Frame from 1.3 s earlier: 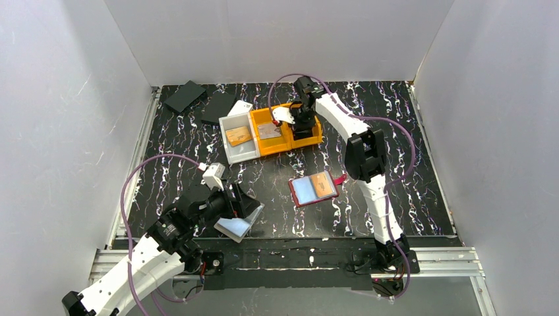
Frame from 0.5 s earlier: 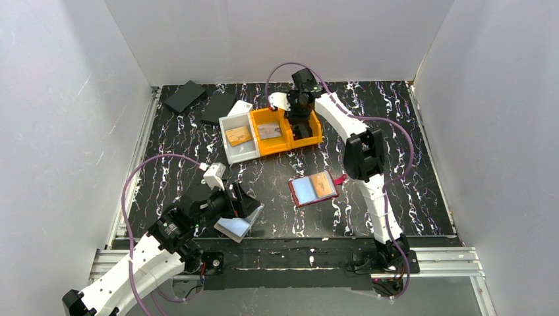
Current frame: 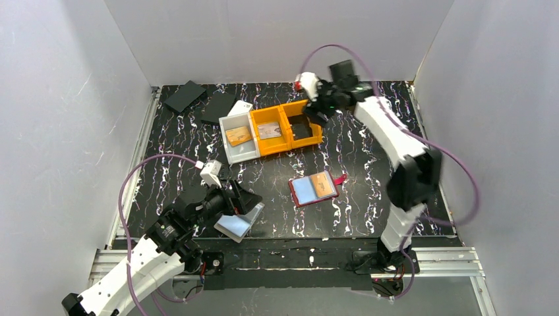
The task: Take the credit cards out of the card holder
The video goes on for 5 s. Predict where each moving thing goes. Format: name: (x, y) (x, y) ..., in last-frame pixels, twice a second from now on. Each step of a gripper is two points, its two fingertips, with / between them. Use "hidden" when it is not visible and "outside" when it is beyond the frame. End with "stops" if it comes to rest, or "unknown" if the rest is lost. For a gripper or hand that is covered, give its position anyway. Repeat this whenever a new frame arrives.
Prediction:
left gripper: (262, 199)/(255, 195) (246, 162)/(238, 157) (238, 151)/(230, 146) (232, 149)/(224, 145) (226, 148)/(218, 144) (225, 148)/(217, 144) (228, 150)/(220, 145) stops
right gripper: (308, 116)/(318, 123) (371, 120)/(379, 131) (391, 118)/(398, 130) (396, 113)/(402, 126) (401, 108)/(405, 121) (402, 107)/(406, 120) (392, 113)/(399, 126) (383, 118)/(392, 133) stops

